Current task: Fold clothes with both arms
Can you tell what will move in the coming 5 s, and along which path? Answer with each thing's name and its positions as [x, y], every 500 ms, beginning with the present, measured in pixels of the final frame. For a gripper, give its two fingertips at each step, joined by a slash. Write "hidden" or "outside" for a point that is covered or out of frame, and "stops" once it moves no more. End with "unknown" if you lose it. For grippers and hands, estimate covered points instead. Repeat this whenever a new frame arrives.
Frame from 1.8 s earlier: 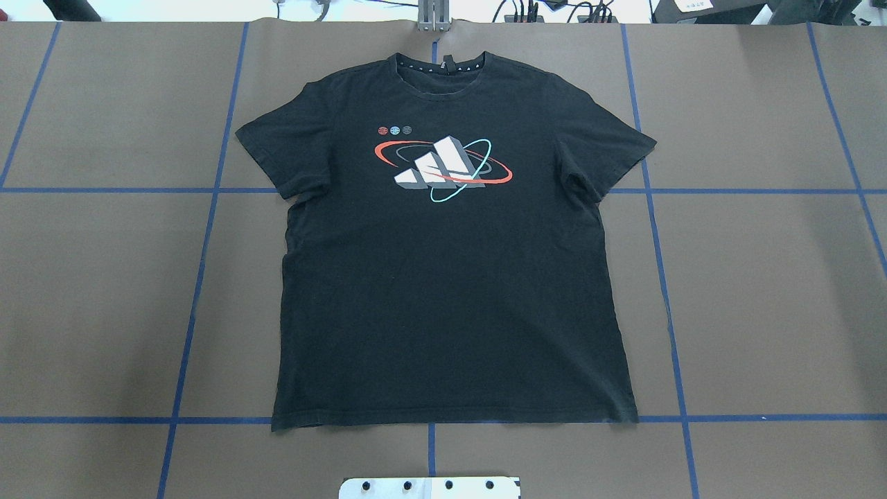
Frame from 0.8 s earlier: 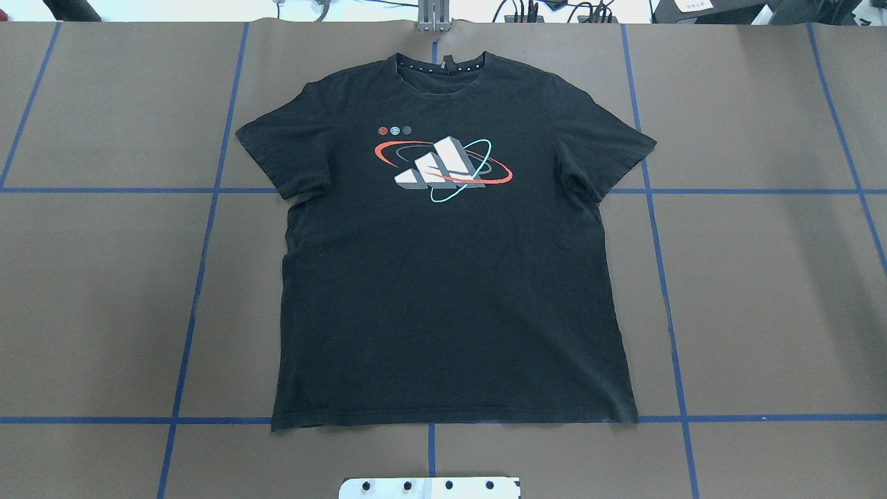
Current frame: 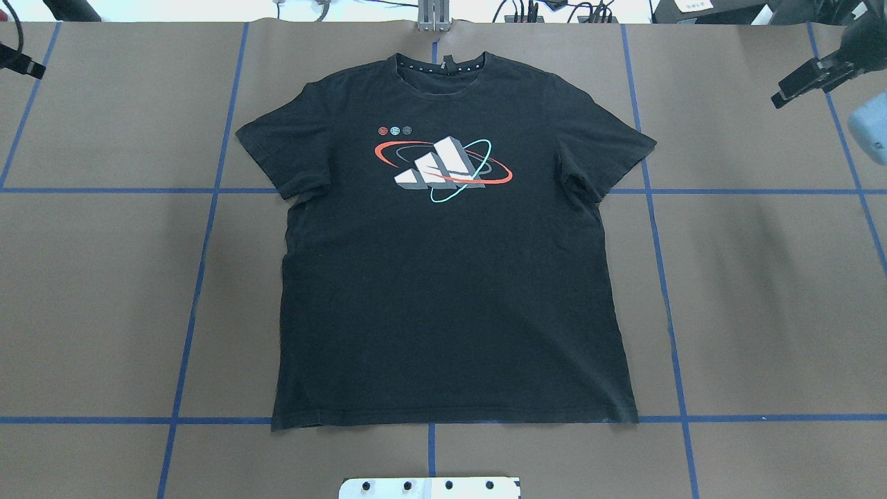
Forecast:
robot's left gripper: outside/[42, 74] [88, 72]/[131, 83] [124, 68]/[166, 74] [131, 64]/[174, 70] [133, 63]/[175, 68] stops
robot's right gripper: [775, 103]/[820, 89] [704, 99]/[745, 91] [637, 118]/[677, 109] [627, 135]/[663, 125] [633, 141]/[664, 133] [636, 142]/[659, 136] [644, 139]/[645, 139] [633, 130]/[634, 130] [563, 112]/[563, 112] [489, 108]/[490, 108] [489, 103]/[491, 103]

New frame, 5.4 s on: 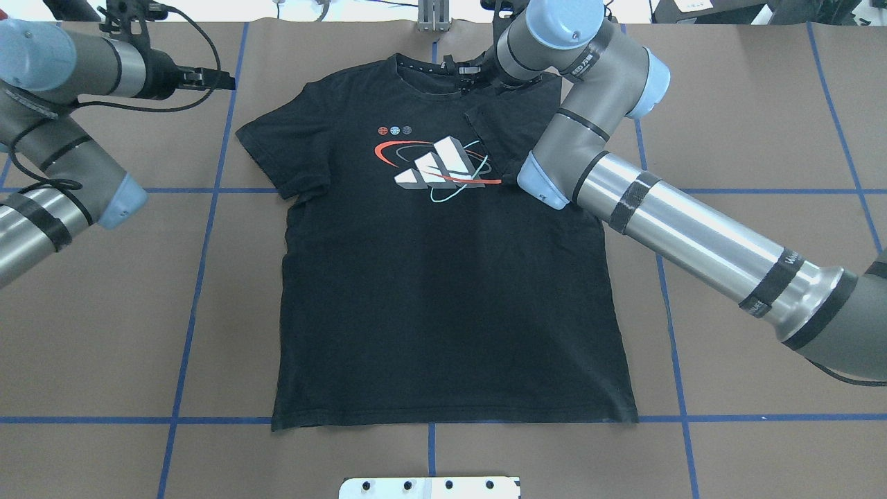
robot's left gripper: [193, 84]/[235, 86] [225, 112]/[264, 114] [234, 123]/[265, 125] [237, 125]/[261, 127] [235, 126]/[259, 128] [237, 127]/[258, 128] [240, 127]/[256, 128] [248, 127]/[249, 127] [260, 113]/[260, 113] [325, 104]/[325, 104] [389, 86]/[390, 86]
robot's right gripper: [465, 90]/[495, 90] [464, 80]/[511, 83] [466, 79]/[512, 82] [468, 78]/[515, 81] [469, 78]/[516, 81] [470, 78]/[517, 81] [473, 78]/[519, 82] [474, 78]/[520, 82] [475, 78]/[521, 82] [488, 78]/[534, 82] [502, 76]/[548, 82]

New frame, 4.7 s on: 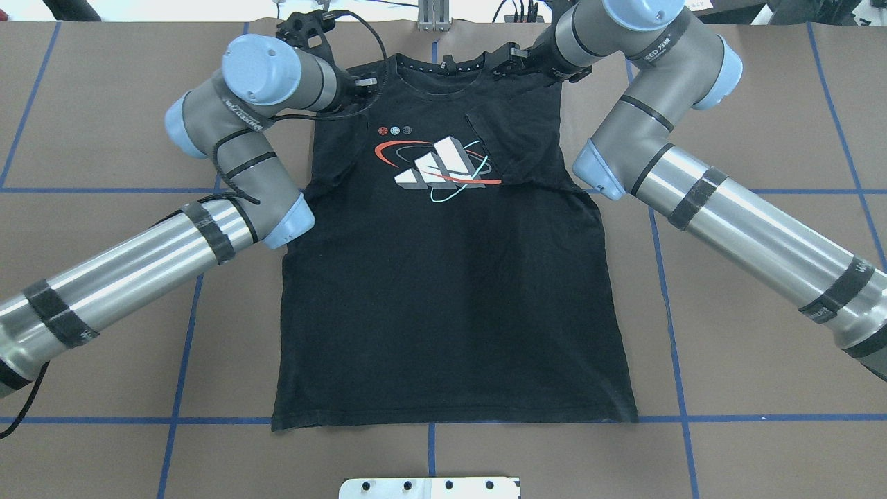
robot's left gripper: [365, 97]/[366, 97] [401, 85]/[401, 84] [371, 96]/[403, 85] [310, 150]/[351, 136] [231, 218]/[270, 205] [191, 245]/[224, 233] stops
robot's right gripper: [496, 76]/[542, 82] [505, 76]/[551, 82] [507, 79]/[553, 86] [533, 113]/[577, 127] [597, 197]/[643, 213] [602, 319]/[650, 329] [598, 396]/[648, 402] [599, 409]/[647, 414] [599, 414]/[641, 418] [602, 416]/[638, 419] [617, 417]/[620, 417]

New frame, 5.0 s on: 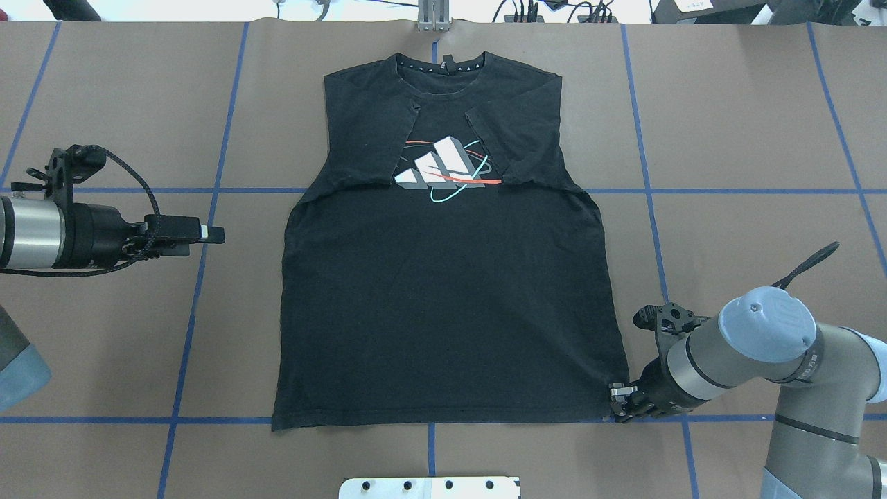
robot's left gripper: [192, 248]/[225, 236] [204, 270]/[237, 257] [247, 368]/[283, 353] [265, 405]/[304, 389] [267, 412]/[307, 397] [269, 422]/[309, 407] [272, 428]/[309, 415] [280, 427]/[311, 416] [283, 426]/[310, 417] [289, 422]/[304, 417] [294, 415]/[295, 414]
robot's right gripper: [617, 417]/[619, 417] [616, 409]/[619, 409] [613, 406]/[616, 407] [612, 400]/[615, 400] [613, 394]/[616, 395] [614, 391]/[617, 392] stops

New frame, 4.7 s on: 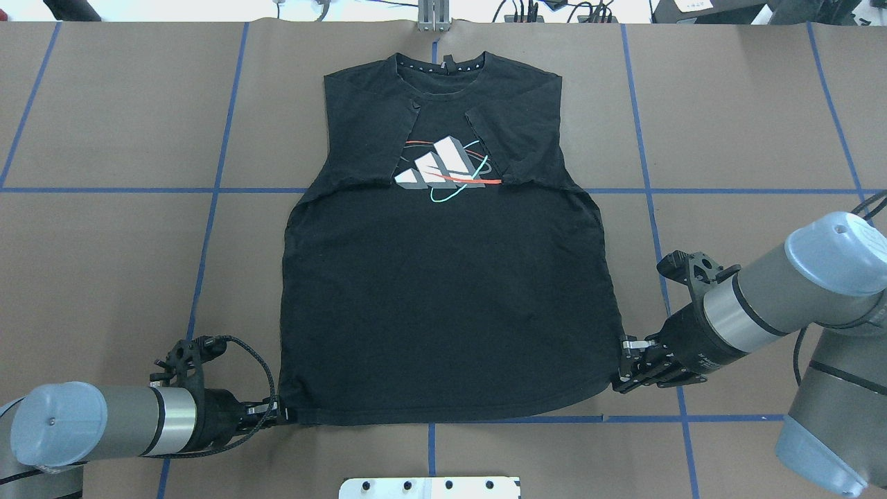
black printed T-shirt: [448, 252] [455, 278] [463, 304] [466, 309] [463, 291] [460, 273] [459, 254] [459, 234] [459, 222] stops
robot's left gripper: [294, 417]/[297, 416] [286, 419]/[288, 418] [249, 441]/[251, 440] [244, 481]/[245, 480] [256, 470]/[258, 469] [254, 379]/[255, 378] [281, 231]/[283, 231] [275, 182]/[277, 181] [279, 176]/[280, 176] [310, 161]/[311, 160] [299, 151]/[301, 150]
robot's right gripper: [614, 386]/[617, 387] [615, 388]/[618, 388] [684, 438]/[687, 439] [731, 470]/[734, 471] [700, 425]/[703, 426] [672, 325]/[674, 327] [640, 226]/[642, 227] [637, 164]/[639, 166] [626, 151]/[628, 153] [609, 146]/[611, 148] [607, 145]/[609, 147]

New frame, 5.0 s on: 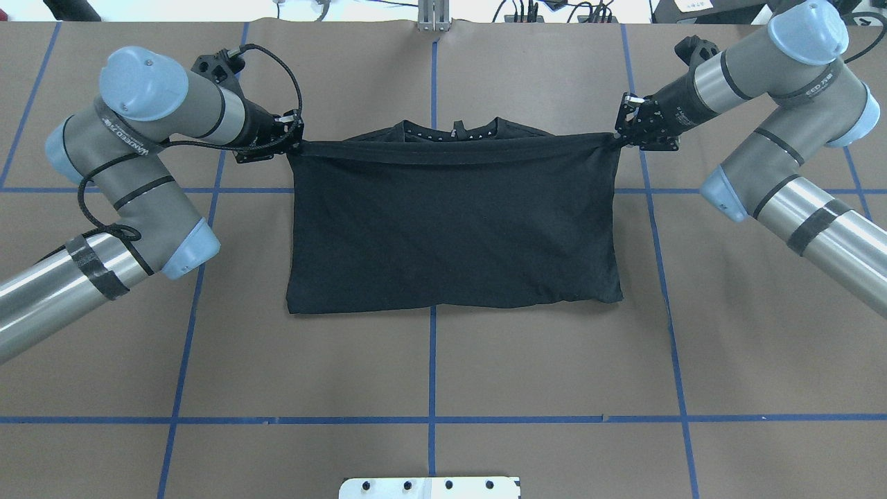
robot's left gripper: [298, 150]/[300, 150] [299, 142]/[300, 141] [298, 130]/[299, 130] [295, 129]/[296, 128] [295, 129]/[297, 128] [305, 124]/[307, 123] [300, 126]/[314, 116] [289, 127]/[327, 100] [282, 128]/[321, 100] stops
robot's right gripper: [607, 145]/[609, 147] [610, 128]/[612, 129] [613, 120]/[615, 122] [613, 123]/[615, 125] [613, 124]/[615, 125] [605, 117]/[607, 119] [598, 112]/[613, 124] [585, 113]/[621, 142] [591, 186]/[628, 213] [575, 254]/[615, 279] [573, 261]/[613, 285]

